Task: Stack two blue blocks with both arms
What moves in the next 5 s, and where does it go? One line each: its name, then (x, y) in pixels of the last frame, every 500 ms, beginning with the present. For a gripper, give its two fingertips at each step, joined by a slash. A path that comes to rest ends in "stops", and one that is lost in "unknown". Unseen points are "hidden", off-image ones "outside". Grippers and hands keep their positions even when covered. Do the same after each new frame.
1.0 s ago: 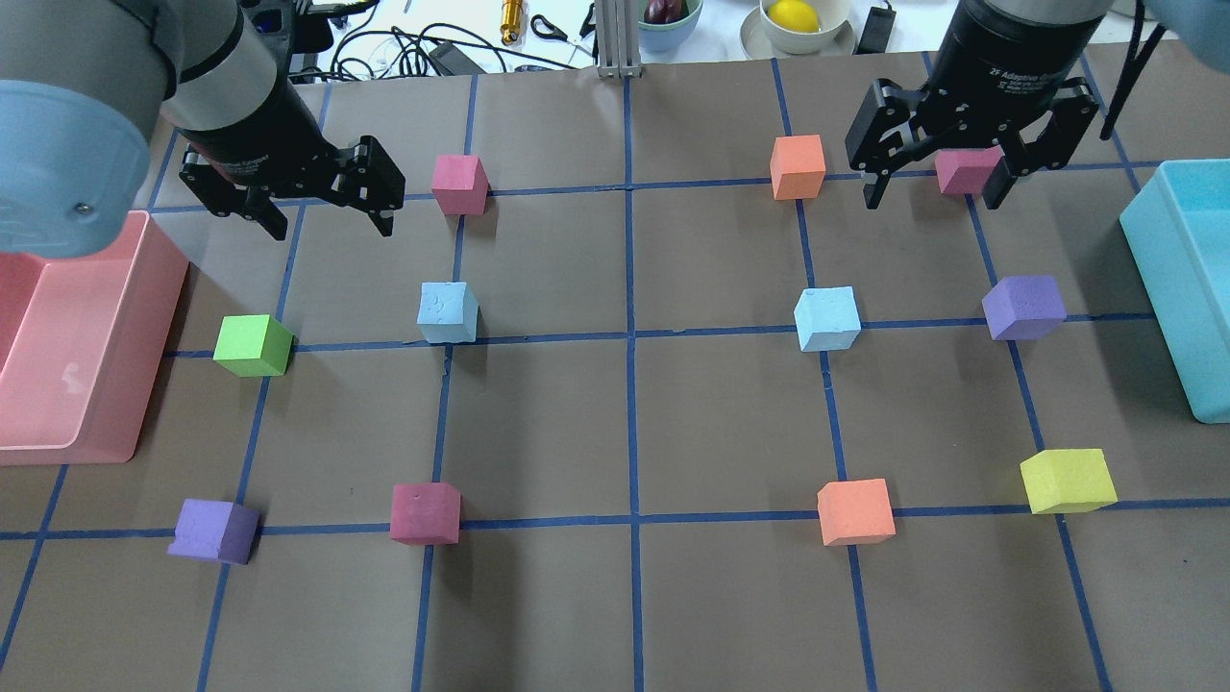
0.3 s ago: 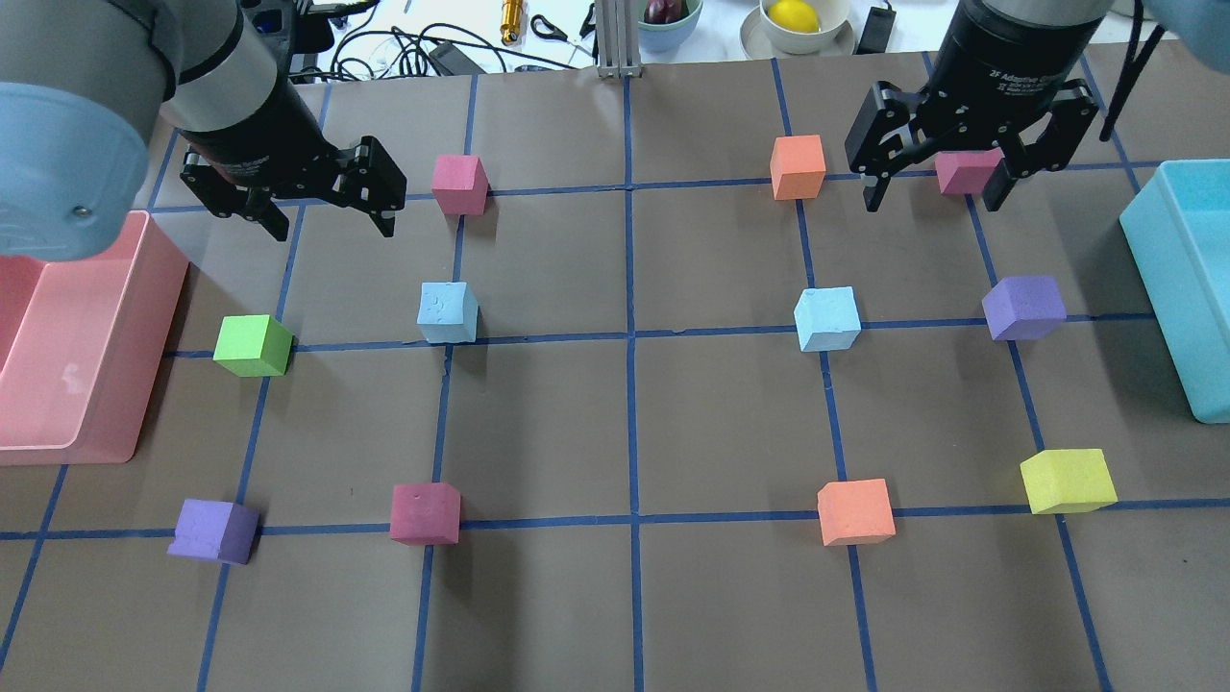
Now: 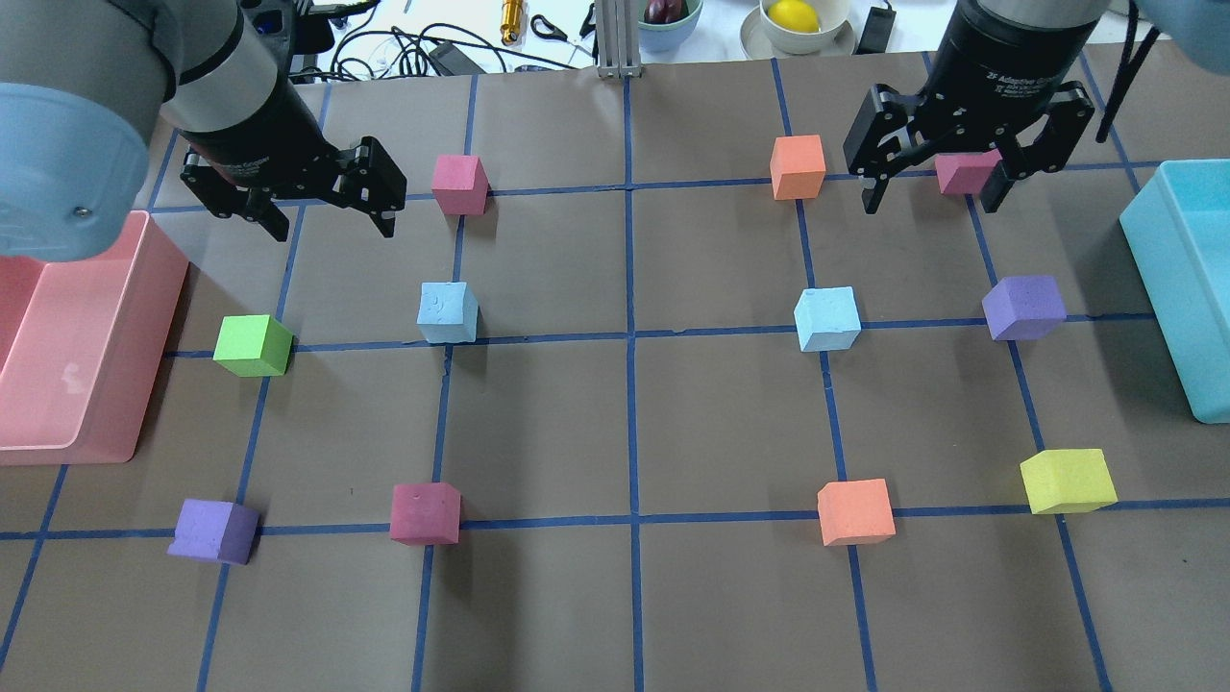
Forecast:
light blue block: (826, 317) (826, 317) (826, 317) (826, 317) (826, 317) (826, 317) (826, 317) (814, 299) (732, 303) (650, 369) (636, 407)
robot's left gripper: (292, 234)/(388, 230) (303, 240)/(397, 235) (354, 253)/(434, 249) (397, 280)/(467, 277) (421, 316)/(485, 314) (426, 315)/(489, 314) (424, 311)/(484, 311) (437, 312)/(475, 313) (437, 298)/(476, 299) (436, 289)/(474, 291) (447, 297)/(486, 298)
robot's right gripper: (872, 206)/(981, 205) (875, 211)/(984, 209) (876, 230)/(982, 226) (840, 218)/(929, 216) (812, 250)/(887, 249) (801, 294)/(870, 294) (801, 319)/(865, 320) (804, 301)/(846, 301) (687, 311)/(731, 314) (618, 367)/(661, 369) (619, 407)/(661, 408)

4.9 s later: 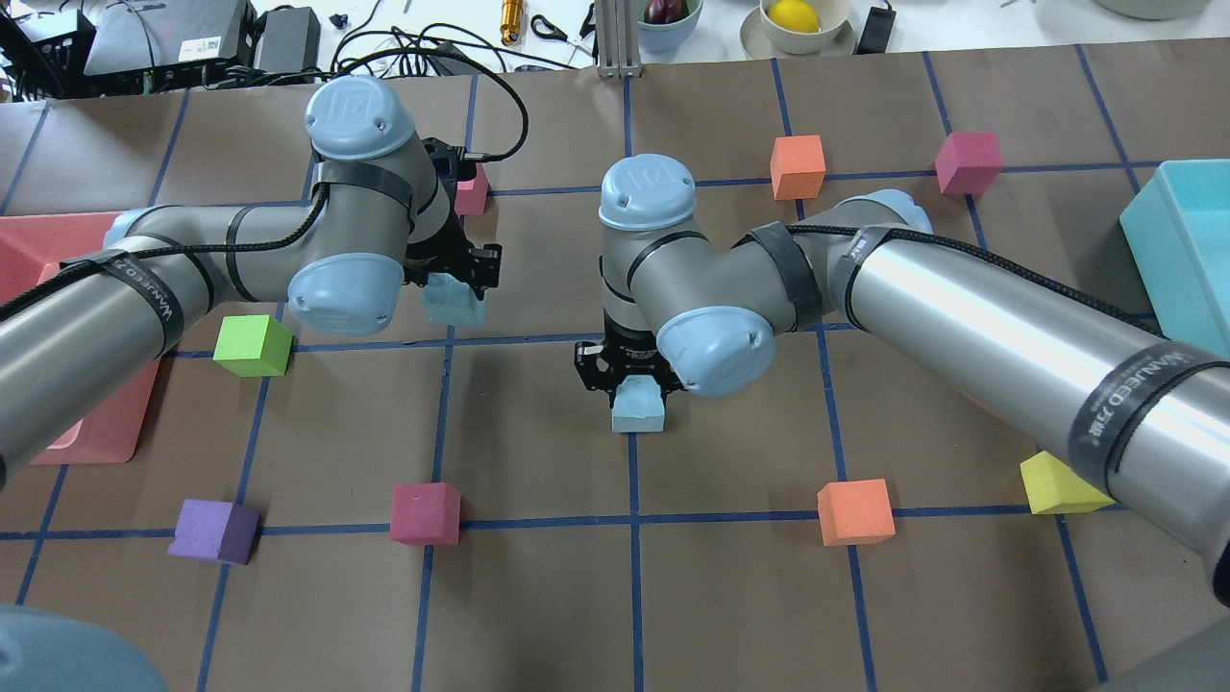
light blue block: (452, 298) (464, 310) (471, 315) (482, 317) (564, 343) (615, 373) (627, 394) stops
robot's left gripper: (442, 293)/(480, 294) (453, 305)/(493, 305) (459, 309)/(500, 310) (476, 311)/(517, 311) (546, 338)/(588, 334) (601, 374)/(644, 371) (609, 392)/(651, 387) (604, 397)/(655, 392) (590, 390)/(665, 382) (510, 299)/(592, 292) (307, 216)/(398, 211)
robot's right gripper: (620, 401)/(662, 402) (614, 415)/(656, 416) (600, 406)/(668, 407) (652, 307)/(728, 315) (786, 246)/(874, 254) (841, 239)/(938, 240) (854, 230)/(954, 231) (859, 226)/(961, 227) stops

